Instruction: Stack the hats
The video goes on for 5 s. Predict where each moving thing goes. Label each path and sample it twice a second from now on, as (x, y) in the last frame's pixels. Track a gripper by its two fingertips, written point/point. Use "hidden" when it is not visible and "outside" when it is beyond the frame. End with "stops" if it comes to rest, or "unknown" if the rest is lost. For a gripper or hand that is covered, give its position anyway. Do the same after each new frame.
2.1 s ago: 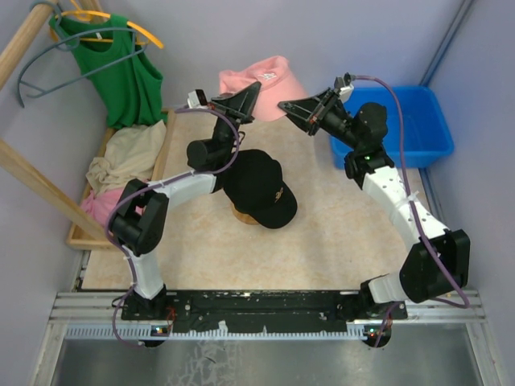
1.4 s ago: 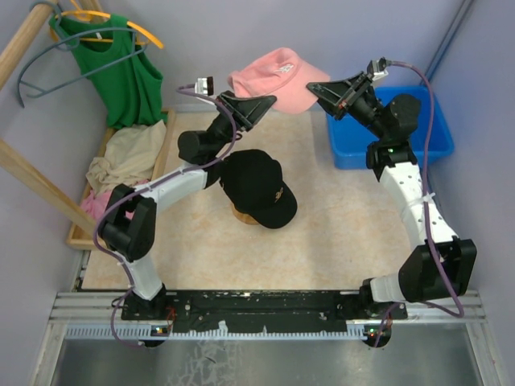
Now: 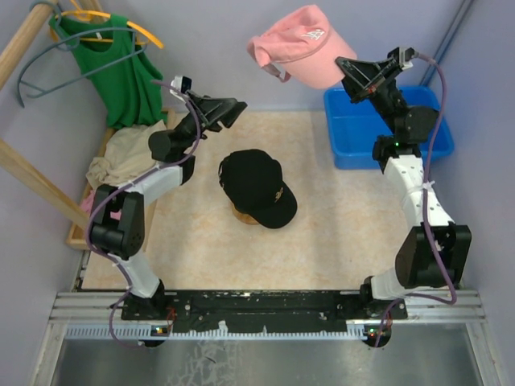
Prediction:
pink baseball cap: (302, 47) (291, 71) (281, 94) (276, 100) (271, 106) (269, 111) (268, 103) (274, 97) (274, 97) (275, 101) (275, 104)
robot's left gripper: (246, 103)/(237, 100) (247, 87)/(236, 81) (240, 89)/(229, 83) (243, 94)/(232, 88) (240, 91)/(240, 91) (229, 82)/(229, 82) (210, 95)/(206, 92) (213, 151)/(214, 147) (212, 174)/(216, 170) (215, 173)/(218, 169) (222, 172)/(224, 170)
robot's right gripper: (335, 59)/(335, 59) (327, 76)/(326, 77) (315, 103)/(315, 103) (309, 106)/(309, 106) (307, 111)/(307, 111) (313, 117)/(313, 117) (312, 97)/(312, 97) (313, 92)/(313, 92) (314, 93)/(314, 93) (313, 96)/(313, 96) (313, 98)/(312, 98)

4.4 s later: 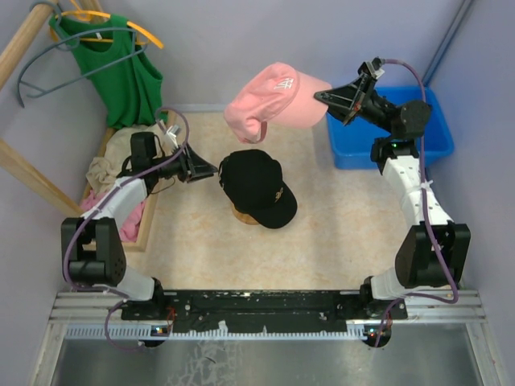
pink baseball cap: (275, 101) (275, 103) (275, 108) (261, 122) (246, 136) (243, 136) (240, 135) (232, 132) (222, 129) (223, 139) (235, 155)
robot's left gripper: (214, 173)/(218, 170) (222, 172)/(225, 169) (224, 181)/(224, 181) (224, 187)/(224, 187) (224, 190)/(224, 190) (224, 189)/(224, 189) (225, 188)/(225, 188) (227, 187)/(227, 187) (227, 184)/(227, 184) stops
robot's right gripper: (313, 95)/(313, 96) (313, 98)/(312, 98) (311, 103)/(311, 103) (282, 125)/(281, 125) (278, 134)/(278, 135) (273, 157)/(272, 157) (265, 133)/(265, 133) (256, 134)/(256, 134) (248, 128)/(247, 128) (248, 141)/(248, 141) (267, 149)/(267, 150)

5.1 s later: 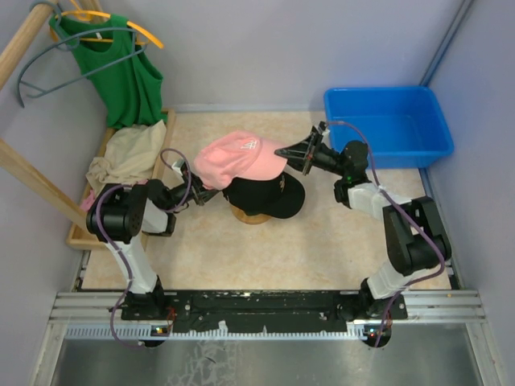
pink baseball cap: (239, 159) (253, 173) (259, 178) stops
robot's left gripper: (225, 184)/(225, 184) (223, 185)/(223, 185) (223, 186)/(223, 186) (221, 187)/(221, 187) (221, 188)/(221, 188) (218, 182)/(218, 182) (211, 176)/(209, 173) (215, 175)/(213, 171) (218, 176)/(217, 173) (221, 181)/(221, 175) (225, 180)/(226, 175)
robot's right gripper: (274, 153)/(274, 153) (297, 174)/(297, 174) (300, 183)/(300, 183) (299, 185)/(299, 185) (300, 190)/(300, 190) (301, 189)/(302, 189) (299, 188)/(299, 188) stops

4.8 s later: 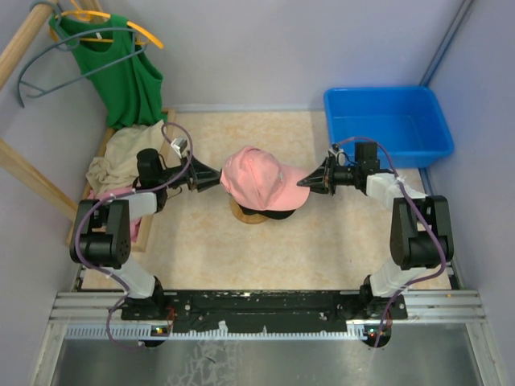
robot's left gripper: (223, 181)/(223, 175) (227, 179)/(228, 176) (228, 184)/(228, 184) (224, 190)/(224, 190) (222, 198)/(222, 198) (222, 197)/(222, 197) (221, 198)/(221, 198) (217, 199)/(218, 197) (216, 192)/(217, 189) (214, 187)/(216, 183) (207, 183)/(208, 179)
robot's right gripper: (298, 186)/(298, 187) (298, 188)/(298, 188) (299, 187)/(299, 188) (300, 190)/(300, 190) (300, 182)/(300, 182) (299, 183)/(299, 183) (299, 180)/(301, 182) (311, 177)/(318, 182) stops

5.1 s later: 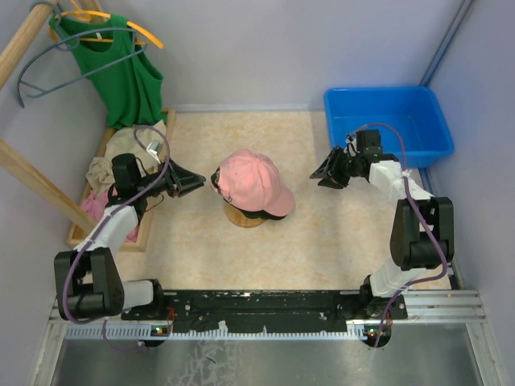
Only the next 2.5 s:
robot's left gripper: (203, 182)/(205, 178) (171, 172)/(184, 163) (153, 187)/(174, 182) (162, 190)/(184, 193) stops
robot's right gripper: (311, 177)/(318, 183) (315, 172)/(330, 180) (323, 182)/(347, 189) (337, 184)/(363, 192) (340, 198)/(367, 200) (349, 186)/(376, 190)

